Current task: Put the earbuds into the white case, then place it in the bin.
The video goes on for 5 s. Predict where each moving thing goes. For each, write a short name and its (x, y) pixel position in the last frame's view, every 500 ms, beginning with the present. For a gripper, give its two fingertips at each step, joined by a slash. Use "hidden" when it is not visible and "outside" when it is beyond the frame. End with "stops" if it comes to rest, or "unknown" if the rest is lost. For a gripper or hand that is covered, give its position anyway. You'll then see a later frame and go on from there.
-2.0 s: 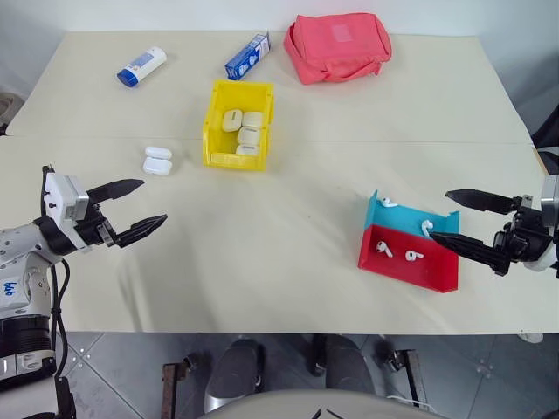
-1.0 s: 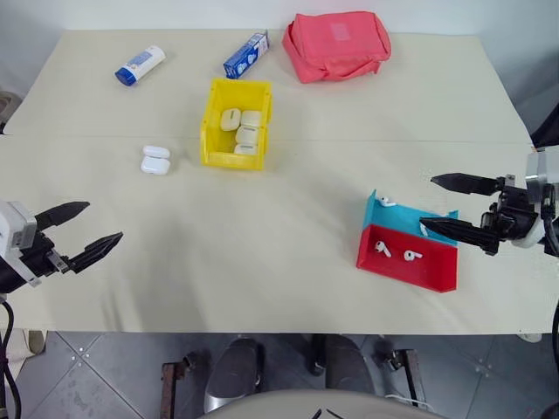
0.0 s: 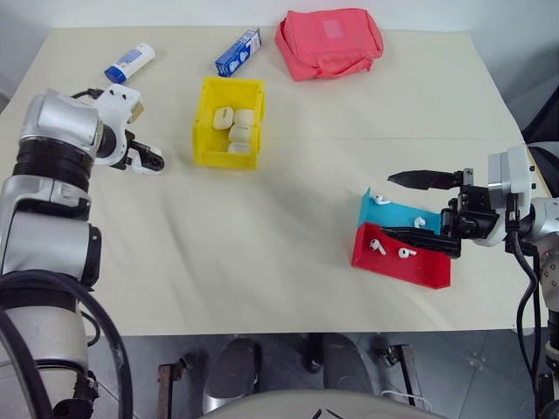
white earbud case: (148, 161) (151, 158) (154, 157) (155, 153) (166, 133) (247, 139) (272, 176) (297, 214) (312, 239) (315, 236) (314, 242)
white earbud: (406, 253) (408, 254) (409, 254) (410, 255) (409, 254) (414, 257) stops
white earbud: (381, 201) (383, 202) (385, 202) (385, 202) (384, 202) (390, 203) (392, 204) stops
red and blue tray: (403, 241) (405, 242) (406, 242) (406, 243) (406, 242) (411, 244) (413, 245) stops
left gripper: (134, 150)/(163, 165) (139, 163)/(166, 176) (142, 164)/(171, 174) (145, 159)/(169, 166) (156, 136)/(179, 153) (245, 131)/(258, 168) (271, 163)/(279, 205) (298, 195)/(300, 243) (314, 218)/(313, 268) (316, 217)/(317, 265) (315, 224)/(314, 269)
right gripper: (387, 179)/(380, 229) (392, 182)/(383, 232) (396, 181)/(387, 230) (398, 182)/(390, 230) (407, 185)/(397, 233) (414, 205)/(400, 252) (431, 231)/(411, 273) (448, 258)/(423, 295) (449, 274)/(431, 300) (434, 267)/(424, 289) (424, 250)/(418, 272)

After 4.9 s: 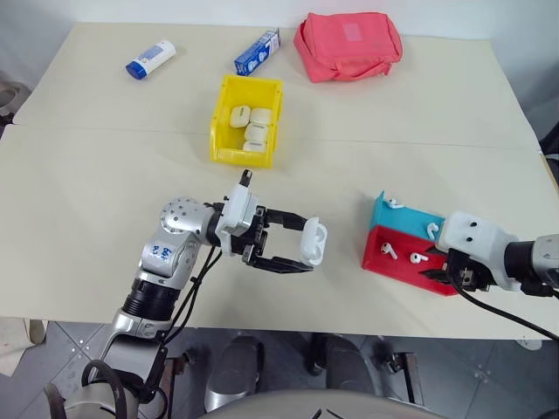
white earbud case: (314, 242) (314, 242) (314, 242) (315, 234) (316, 226) (316, 217) (319, 217) (317, 217) (319, 221) (314, 205) (312, 197)
white earbud: (418, 258) (417, 257) (417, 257) (404, 234) (390, 211) (367, 189) (332, 195) (326, 199) (328, 210) (323, 196) (321, 189)
left gripper: (314, 224)/(314, 269) (315, 224)/(315, 269) (315, 224)/(315, 269) (316, 217)/(317, 262) (316, 211)/(318, 255) (316, 202)/(321, 246) (319, 202)/(324, 249) (317, 203)/(323, 249) (319, 207)/(326, 251) (314, 192)/(321, 235) (311, 184)/(319, 229)
right gripper: (425, 251)/(418, 272) (418, 250)/(413, 270) (411, 248)/(408, 266) (399, 225)/(394, 243) (386, 202)/(381, 220) (363, 180)/(357, 199) (329, 185)/(324, 202) (323, 189)/(318, 205) (327, 202)/(322, 216) (335, 181)/(325, 216) (455, 240)/(432, 267)

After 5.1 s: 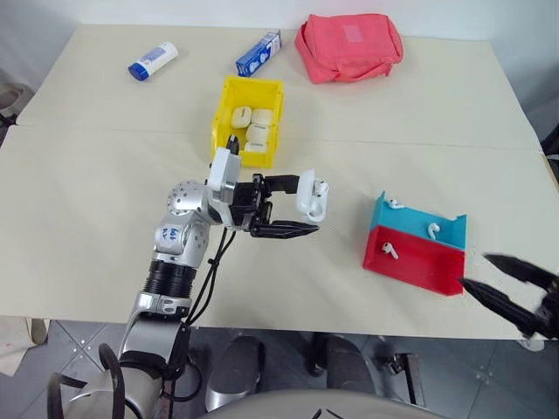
white earbud case: (312, 196) (307, 192) (300, 188) (296, 193) (294, 197) (293, 196) (293, 198) (293, 198) (297, 191) (306, 189) (306, 189)
white earbud: (321, 188) (316, 183) (307, 179) (302, 184) (300, 188) (300, 187) (298, 189) (298, 189) (304, 182) (313, 179) (313, 179)
white earbud: (396, 204) (390, 203) (392, 203) (388, 202) (382, 201) (382, 201) (382, 201) (380, 197) (365, 177) (327, 162) (311, 183)
red and blue tray: (417, 246) (412, 244) (414, 244) (410, 242) (404, 239) stops
left gripper: (311, 183)/(319, 228) (307, 182)/(315, 223) (299, 176)/(309, 218) (295, 182)/(307, 223) (293, 186)/(306, 227) (293, 185)/(304, 226) (291, 187)/(303, 228) (291, 187)/(303, 228) (295, 180)/(307, 221) (304, 178)/(315, 218) (305, 179)/(316, 219)
right gripper: (484, 256)/(459, 279) (520, 270)/(489, 290) (459, 202)/(439, 227) (414, 186)/(401, 207) (391, 182)/(383, 202) (380, 188)/(373, 206) (377, 189)/(369, 209) (376, 192)/(373, 202) (362, 170)/(357, 185) (323, 155)/(317, 169) (309, 175)/(303, 189)

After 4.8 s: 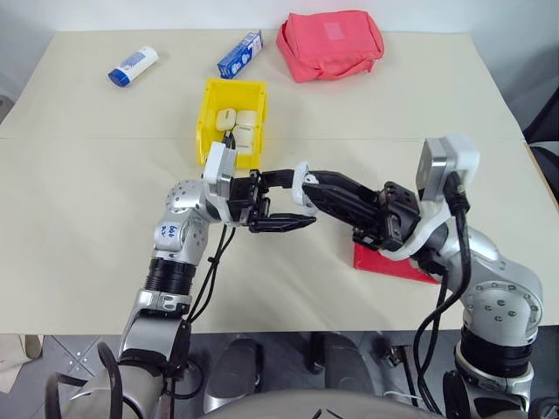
white earbud case: (305, 189) (307, 189) (314, 198) (314, 199) (305, 189) (301, 190) (300, 192) (302, 194) (304, 196) (298, 190) (298, 192)
white earbud: (312, 179) (314, 179) (321, 187) (322, 190) (313, 181) (309, 181) (308, 182) (310, 184) (312, 186) (307, 181) (307, 184)
white earbud: (310, 180) (312, 188) (318, 199) (324, 207) (324, 206) (318, 187) (309, 186) (307, 197) (309, 201) (305, 198) (303, 202)
left gripper: (305, 178)/(316, 219) (306, 180)/(316, 220) (312, 186)/(319, 228) (312, 188)/(318, 229) (304, 179)/(314, 219) (299, 180)/(311, 220) (298, 183)/(311, 222) (300, 186)/(313, 223) (301, 189)/(313, 226) (296, 183)/(308, 220) (297, 182)/(303, 219)
right gripper: (308, 172)/(302, 186) (310, 179)/(304, 194) (316, 190)/(310, 206) (321, 198)/(317, 215) (321, 197)/(316, 213) (316, 178)/(311, 194) (307, 177)/(302, 194) (305, 188)/(300, 205) (307, 192)/(302, 209) (308, 193)/(301, 216) (338, 181)/(334, 194)

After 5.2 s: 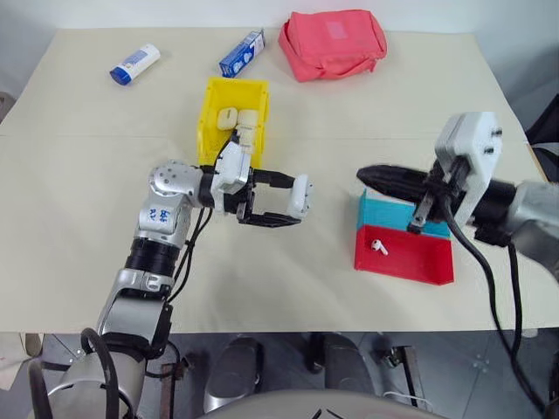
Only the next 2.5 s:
white earbud case: (300, 196) (307, 196) (306, 188) (292, 152) (237, 109) (224, 139)
left gripper: (300, 183)/(301, 221) (307, 182)/(308, 219) (307, 172)/(307, 209) (289, 137)/(295, 175) (229, 102)/(247, 127) (211, 86)/(235, 125)
right gripper: (357, 172)/(357, 176) (290, 188)/(289, 192) (352, 188)/(352, 192) (395, 199)/(387, 238) (404, 194)/(389, 235) (414, 193)/(401, 237)

